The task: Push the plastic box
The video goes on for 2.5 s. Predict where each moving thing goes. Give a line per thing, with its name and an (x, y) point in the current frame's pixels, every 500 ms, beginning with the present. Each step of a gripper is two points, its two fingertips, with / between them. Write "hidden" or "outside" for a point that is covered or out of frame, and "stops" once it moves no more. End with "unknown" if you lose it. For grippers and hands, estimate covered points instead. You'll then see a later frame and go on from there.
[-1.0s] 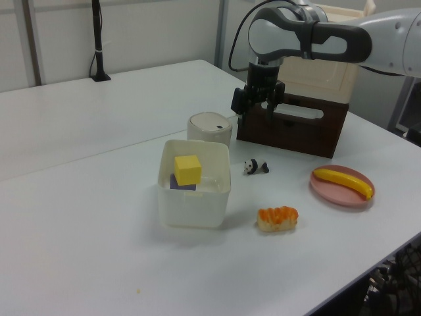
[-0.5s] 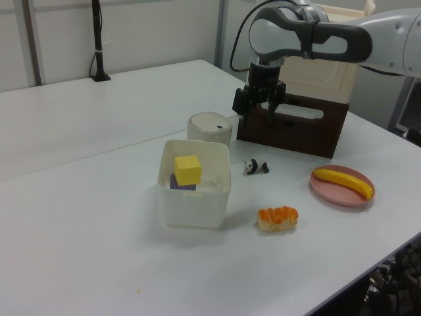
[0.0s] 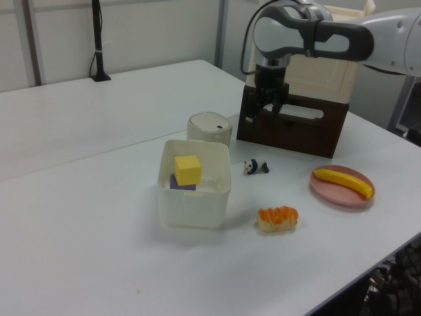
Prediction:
white plastic box: (194, 184) (194, 184) (194, 184) (188, 183) (169, 182) (167, 183)
yellow cube: (187, 170) (187, 170) (187, 170) (182, 170) (166, 169) (164, 169)
purple block: (183, 184) (183, 184) (182, 184) (177, 184) (162, 182) (160, 182)
robot gripper: (255, 128)/(273, 118) (261, 145)/(267, 130) (250, 164)/(247, 147) (229, 174)/(227, 157) (210, 174)/(212, 157) (232, 151)/(237, 136)

